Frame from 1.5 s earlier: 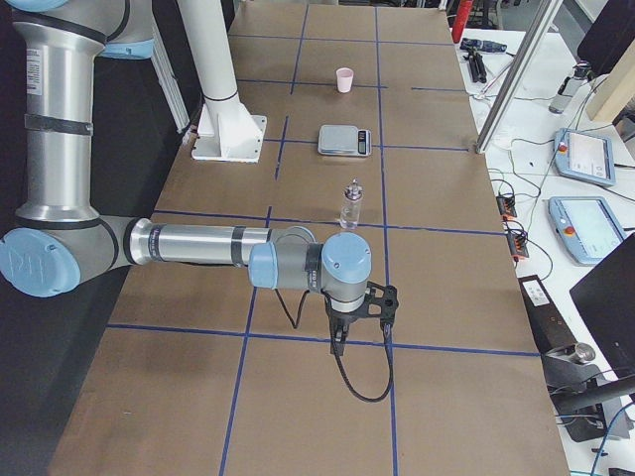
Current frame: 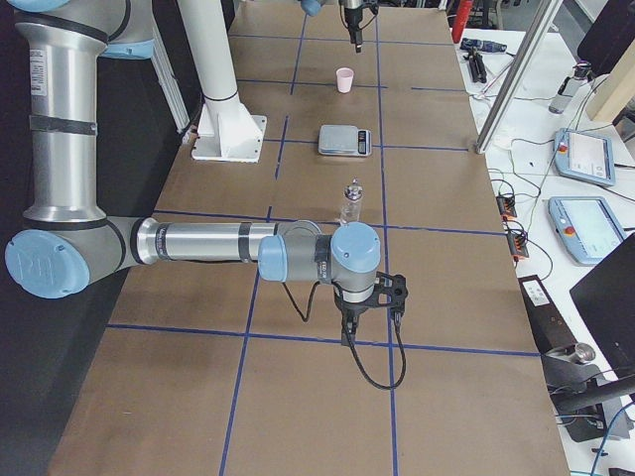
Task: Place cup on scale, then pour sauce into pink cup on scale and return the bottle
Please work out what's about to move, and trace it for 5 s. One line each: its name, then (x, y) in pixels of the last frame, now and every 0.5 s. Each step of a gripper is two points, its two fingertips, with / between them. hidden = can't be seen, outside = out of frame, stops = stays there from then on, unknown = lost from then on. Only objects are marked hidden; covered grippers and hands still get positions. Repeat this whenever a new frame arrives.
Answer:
pink cup: (344, 80) (344, 80) (344, 80) (344, 80) (344, 80) (343, 78) (342, 76) (346, 65) (343, 82) (340, 103) (339, 114)
robot's left gripper: (355, 44)/(359, 52) (347, 55)/(350, 64) (346, 61)/(349, 71) (343, 65)/(345, 76) (341, 68)/(343, 78) (341, 72)/(342, 78) (341, 73)/(341, 74) (343, 59)/(343, 60) (343, 70)/(343, 70) (335, 99)/(335, 99) (335, 114)/(335, 115)
robot's right gripper: (353, 303)/(349, 338) (355, 302)/(351, 337) (355, 302)/(351, 337) (355, 302)/(351, 337) (356, 301)/(353, 336) (357, 299)/(354, 335) (359, 296)/(356, 331) (368, 275)/(368, 310) (372, 253)/(376, 286) (373, 244)/(375, 275) (373, 237)/(375, 269)

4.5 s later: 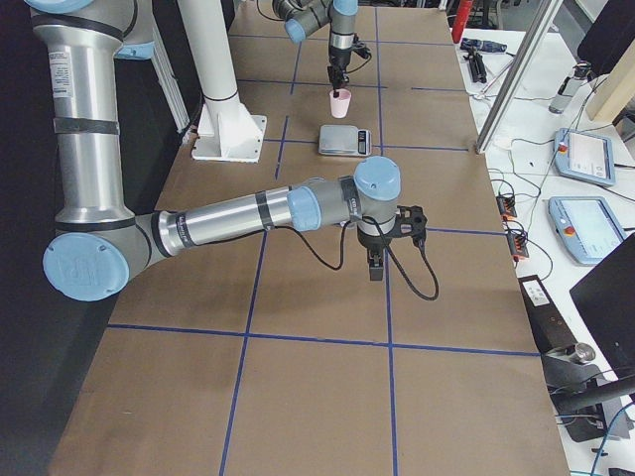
pink cup: (340, 103) (339, 114) (338, 124) (339, 125) (339, 126) (339, 127) hidden hidden (339, 127) stops
robot's left gripper: (335, 100)/(335, 100) (334, 114)/(335, 115) (333, 119)/(334, 119) (334, 120)/(334, 121) (334, 120)/(336, 123) (333, 112)/(341, 120) (332, 84)/(340, 94) (343, 61)/(348, 70) (353, 45)/(356, 55) (355, 41)/(357, 51) (362, 26)/(360, 37)
robot's right gripper: (373, 243)/(375, 275) (373, 237)/(375, 269) (373, 236)/(375, 267) (373, 236)/(375, 267) (373, 235)/(375, 266) (373, 231)/(376, 263) (370, 207)/(373, 237) (349, 166)/(348, 192) (324, 156)/(319, 178) (321, 169)/(318, 191) (324, 183)/(324, 204)

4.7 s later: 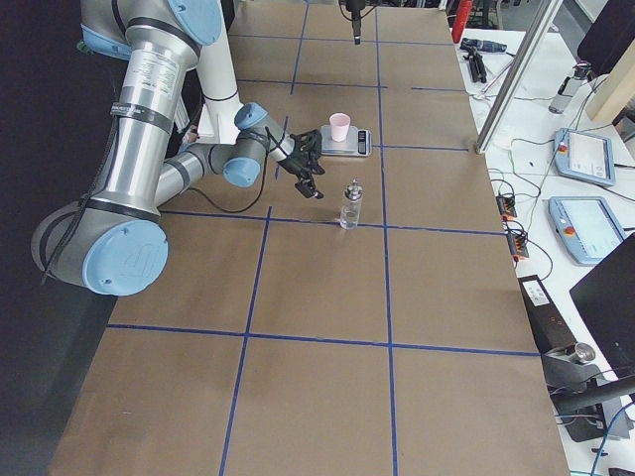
clear glass sauce bottle: (351, 206) (351, 206) (351, 206) (351, 206) (351, 206) (351, 206) (352, 205) (356, 199) (360, 186) (365, 160) (367, 146)
robot's left gripper: (356, 37)/(357, 48) (365, 20)/(362, 32) (373, 12)/(369, 25) (381, 8)/(377, 21) (383, 6)/(378, 19) (384, 6)/(379, 18) (385, 5)/(380, 18) (385, 4)/(380, 17) (385, 3)/(380, 16) stops
robot's right gripper: (323, 173)/(321, 196) (325, 186)/(325, 206) (329, 191)/(330, 210) (331, 196)/(334, 214) (341, 198)/(344, 215) (349, 202)/(351, 219) (353, 203)/(356, 220) (356, 201)/(359, 216) (366, 190)/(370, 203) (369, 161)/(375, 171) (372, 144)/(378, 150)

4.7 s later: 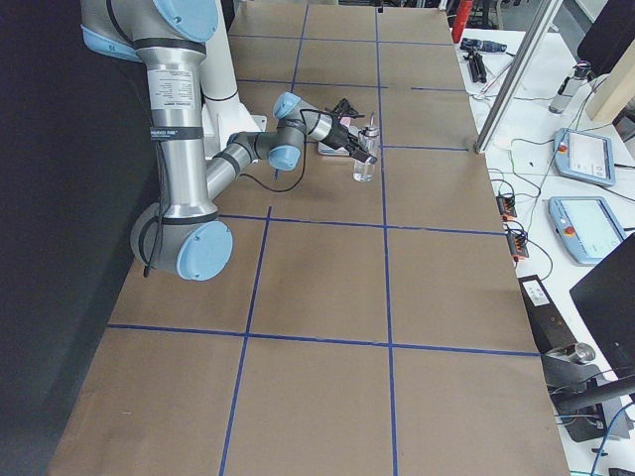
clear glass sauce bottle: (366, 153) (367, 143) (368, 132) (368, 125) (364, 126) (360, 127) stops
robot's left gripper: (385, 2)/(381, 14) outside/(381, 8) outside outside outside stops
robot's right gripper: (369, 154)/(375, 163) (372, 140)/(378, 144) (373, 132)/(380, 133) (371, 130)/(377, 127) (365, 131)/(370, 125) (361, 133)/(366, 124) stops

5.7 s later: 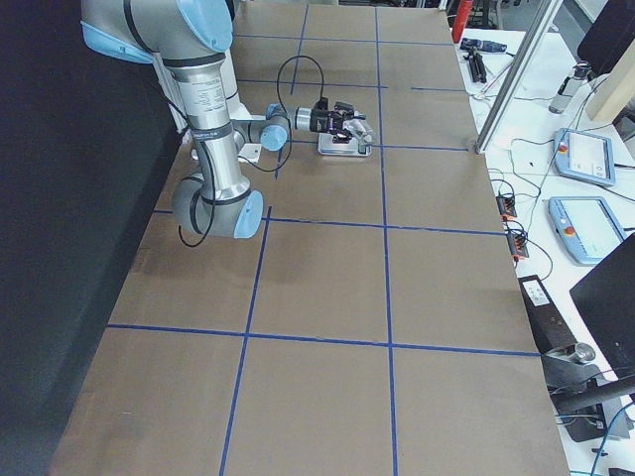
clear glass sauce bottle: (358, 130) (356, 130) (354, 128) (353, 125) (351, 121) (354, 125) (360, 133) (365, 147) (368, 166) (369, 183) (366, 193)
robot's right gripper: (364, 136)/(366, 119) (362, 137)/(364, 121) (358, 134)/(361, 118) (357, 133)/(359, 118) (356, 128)/(359, 115) (355, 122)/(359, 117) (362, 124)/(365, 125) (372, 148)/(373, 155) (375, 169)/(374, 180) (376, 179)/(372, 192) (375, 193)/(370, 206)

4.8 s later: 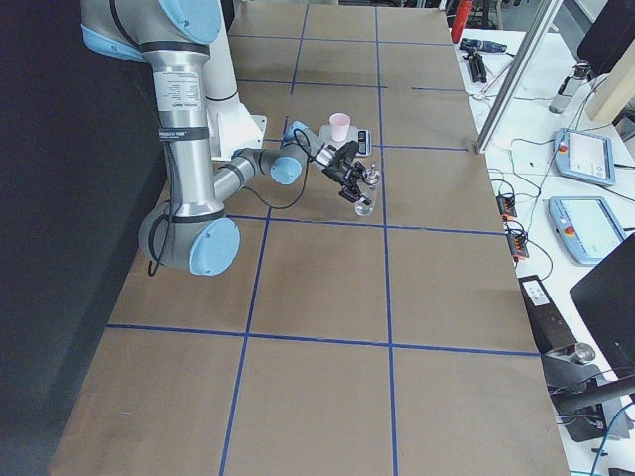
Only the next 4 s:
clear glass sauce bottle: (368, 191) (362, 196) (357, 200) (354, 202) (351, 204) stops
robot's right gripper: (376, 189)/(370, 202) (373, 193)/(368, 206) (365, 200)/(360, 213) (362, 202)/(357, 215) (360, 205)/(355, 218) stops

